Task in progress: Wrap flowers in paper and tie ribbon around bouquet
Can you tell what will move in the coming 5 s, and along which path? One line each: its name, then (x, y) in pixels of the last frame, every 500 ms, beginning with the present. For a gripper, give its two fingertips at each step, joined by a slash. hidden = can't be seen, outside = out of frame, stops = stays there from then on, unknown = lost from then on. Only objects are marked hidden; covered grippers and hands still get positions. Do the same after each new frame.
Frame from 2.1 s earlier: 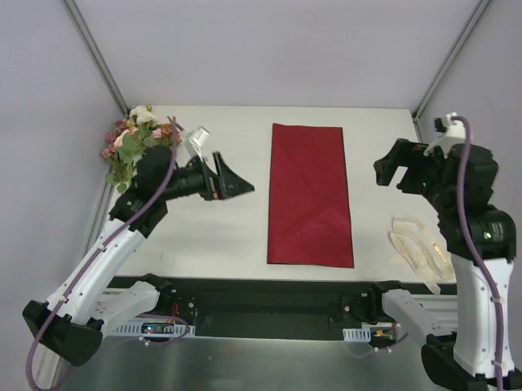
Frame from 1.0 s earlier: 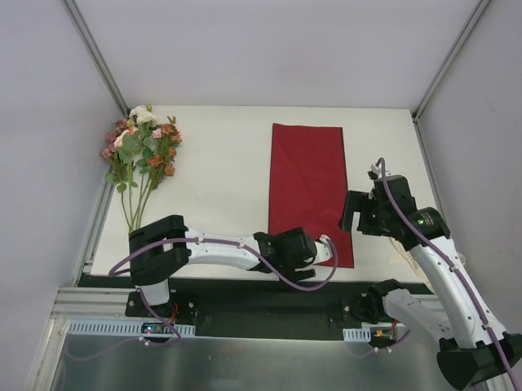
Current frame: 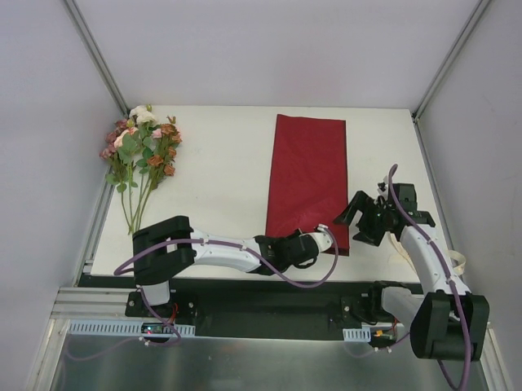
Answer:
red and brown wrapping paper: (308, 187) (318, 185) (325, 185) (317, 193) (298, 190) (296, 194) (286, 190) (276, 188) (272, 190) (273, 189) (275, 186)
robot's left gripper: (291, 244)/(291, 244) (295, 243)/(295, 243) (271, 213)/(285, 222) (195, 202)/(213, 197) (188, 209)/(211, 203) (250, 198)/(257, 198) (243, 227)/(250, 226) (286, 244)/(296, 244) (241, 194)/(255, 191) (230, 211)/(243, 210) (257, 222)/(274, 222)
robot's right gripper: (334, 222)/(353, 236) (335, 228)/(341, 233) (334, 202)/(334, 202) (251, 203)/(251, 202) (246, 214)/(266, 206) (313, 262)/(333, 262) (321, 239)/(340, 246) (334, 198)/(356, 205) (322, 231)/(344, 236) (323, 238)/(342, 248) (340, 205)/(361, 216)

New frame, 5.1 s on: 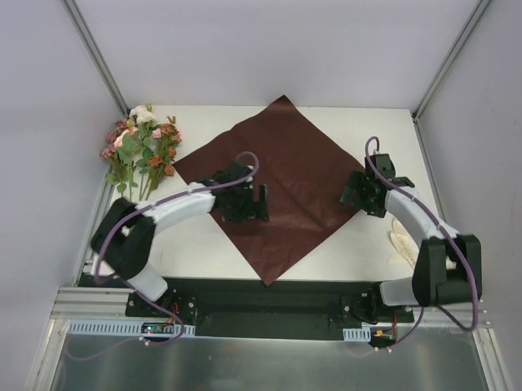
peach rose stem: (127, 158) (127, 158) (128, 158) (130, 158) (132, 158) (121, 149) (168, 118) (261, 104) (278, 118) (279, 133) (276, 137)
robot's left gripper: (242, 220)/(266, 219) (152, 188)/(164, 181) (124, 185)/(136, 180) (128, 194)/(133, 192) (136, 193)/(136, 193) (123, 184)/(123, 184) (149, 154)/(149, 154) (267, 143)/(267, 143) (280, 155)/(280, 155) (276, 163)/(276, 163) (265, 168)/(278, 167)
robot's right gripper: (344, 203)/(367, 212) (282, 234)/(302, 227) (282, 232)/(299, 226) (281, 232)/(298, 225) (283, 229)/(299, 223) (284, 230)/(301, 224) (299, 218)/(317, 218) (318, 219)/(336, 224) (322, 221)/(339, 226) (315, 224)/(331, 228) (315, 223)/(331, 227)

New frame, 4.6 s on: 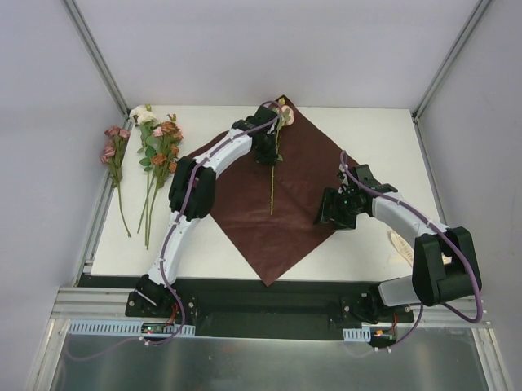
mauve rose stem: (115, 158) (115, 158) (115, 158) (115, 158) (115, 158) (116, 156) (105, 145) (125, 103) (247, 114) (267, 121) (268, 127)
robot's left gripper: (276, 165)/(276, 165) (255, 168)/(270, 166) (117, 193)/(137, 179) (119, 207)/(132, 202) (123, 212)/(131, 209) (126, 211)/(126, 211) (115, 200)/(115, 200) (152, 171)/(152, 171) (243, 168)/(243, 168) (265, 173)/(265, 173) (266, 180)/(266, 180)
robot's right gripper: (315, 223)/(331, 228) (313, 224)/(329, 227) (289, 233)/(304, 232) (286, 232)/(300, 230) (286, 232)/(300, 230) (287, 231)/(301, 229) (289, 229)/(303, 227) (293, 226)/(308, 225) (324, 211)/(341, 213) (326, 214)/(344, 216) (325, 215)/(343, 217)

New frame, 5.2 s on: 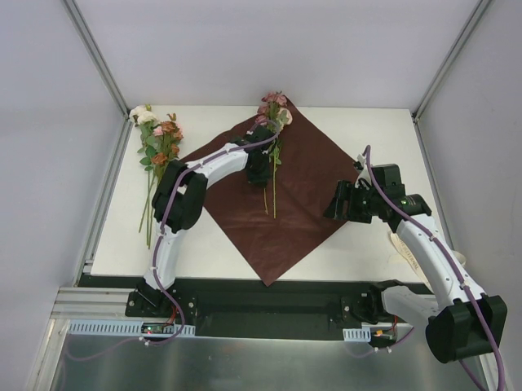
white rose stem: (145, 143) (145, 143) (145, 143) (145, 143) (145, 143) (185, 143) (249, 142) (299, 141) (296, 138) (293, 137) (290, 136)
robot's left gripper: (265, 186)/(265, 186) (264, 189)/(266, 189) (193, 173)/(209, 170) (139, 191)/(149, 188) (144, 178)/(150, 176) (129, 170)/(129, 170) (229, 126)/(229, 126) (299, 160)/(299, 160) (295, 153)/(295, 153) (288, 165)/(288, 165) (282, 162)/(282, 162)
robot's right gripper: (325, 215)/(343, 217) (325, 214)/(343, 217) (315, 218)/(332, 219) (307, 220)/(323, 219) (307, 220)/(324, 219) (308, 220)/(324, 219) (319, 218)/(338, 218) (334, 216)/(354, 218) stops

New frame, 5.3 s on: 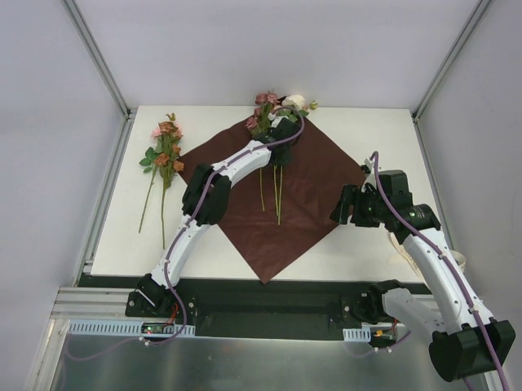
red and brown wrapping paper: (273, 182) (271, 183) (271, 183) (271, 183) (271, 183) (274, 188) (280, 197) stops
peach rose stem: (274, 139) (273, 141) (272, 142) (272, 142) (272, 142) (276, 145) (283, 152) stops
mauve rose stem: (261, 129) (260, 131) (260, 131) (260, 131) (260, 131) (264, 134) (271, 140) stops
white rose stem: (289, 135) (291, 144) (292, 147) (292, 147) (293, 147) (298, 152) (302, 159) (304, 158) (304, 150) (283, 130) (261, 118)
robot's left gripper: (281, 161)/(281, 161) (274, 155)/(287, 154) (269, 182)/(278, 183) (262, 219)/(273, 221) (264, 225)/(268, 225) (270, 240)/(270, 240) (276, 252)/(276, 252) (279, 247)/(279, 247) (280, 251)/(280, 251) (269, 234)/(269, 234) (258, 223)/(258, 223)
robot's right gripper: (332, 217)/(351, 218) (325, 217)/(344, 220) (314, 215)/(332, 220) (315, 207)/(328, 211) (312, 213)/(323, 216) (312, 222)/(321, 224) (326, 226)/(337, 228) (298, 196)/(315, 204) (299, 190)/(299, 190) (274, 158)/(274, 158) (260, 157)/(260, 157)

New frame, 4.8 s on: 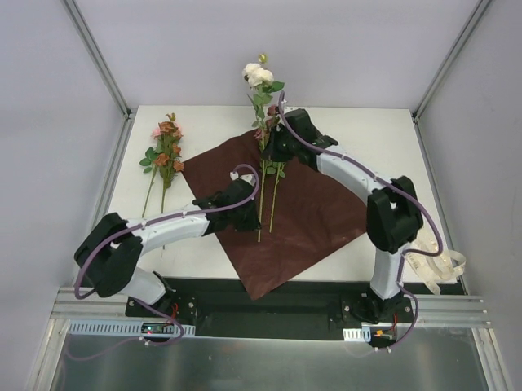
white rose stem: (261, 112) (259, 119) (257, 129) (249, 140) (240, 143) (240, 143) (248, 142) (254, 141) stops
robot's left gripper: (259, 226)/(259, 226) (263, 218)/(263, 218) (265, 218)/(265, 218) (258, 217)/(269, 215) (221, 186)/(231, 182) (233, 171)/(233, 171) (247, 163)/(247, 163) (250, 165)/(253, 165) (252, 196)/(253, 196) (258, 215)/(258, 214) (157, 200)/(178, 190)
robot's right gripper: (263, 156)/(263, 156) (259, 154)/(259, 154) (259, 150)/(267, 151) (283, 149)/(296, 149) (286, 200)/(298, 199) (298, 197)/(298, 197) (301, 199)/(301, 199) (298, 200)/(298, 200) (282, 212)/(283, 212) (274, 217)/(275, 217) (276, 208)/(286, 206)

